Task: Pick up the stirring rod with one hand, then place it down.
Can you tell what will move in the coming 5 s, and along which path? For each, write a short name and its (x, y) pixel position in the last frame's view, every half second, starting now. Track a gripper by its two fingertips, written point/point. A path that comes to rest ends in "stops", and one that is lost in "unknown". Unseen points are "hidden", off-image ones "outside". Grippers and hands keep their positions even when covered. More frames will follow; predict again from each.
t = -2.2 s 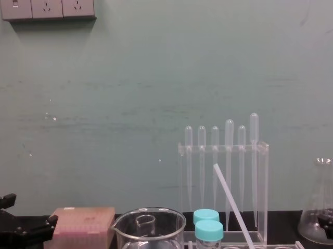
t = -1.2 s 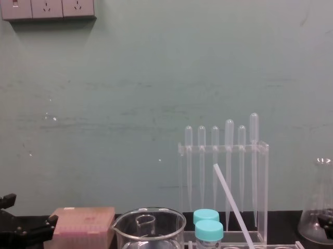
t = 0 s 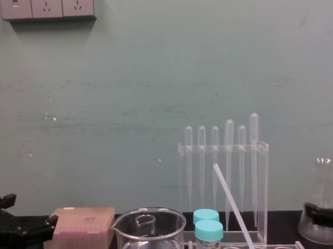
white stirring rod: (246, 235) (246, 235) (246, 235) (246, 235) (246, 235) (246, 234) (246, 229) (261, 182) (270, 150) (279, 117) (286, 92)
right black gripper: (306, 210)/(332, 200) (250, 201)/(278, 191) (204, 195)/(234, 185) (200, 200)/(230, 190) (204, 198)/(227, 190) (211, 194)/(221, 191) (216, 188)/(220, 186) (236, 139)/(240, 136) (247, 107)/(251, 104) (258, 75)/(263, 73) (267, 50)/(272, 48)

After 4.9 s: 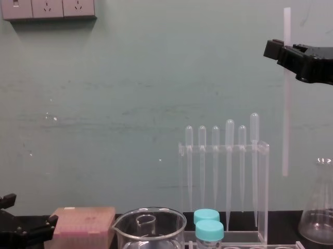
white stirring rod: (286, 92) (286, 93) (286, 93) (285, 104) (284, 114) (278, 134) (263, 167) (254, 191) (251, 207) (253, 227) (253, 231)
right black gripper: (267, 50)/(272, 47) (266, 51)/(272, 49) (266, 51)/(272, 48) (265, 61)/(270, 59) (264, 72)/(269, 70) (257, 91)/(262, 89) (242, 124)/(247, 121) (232, 146)/(237, 144) (229, 163)/(233, 161) (228, 184)/(233, 181) (227, 188)/(234, 183)

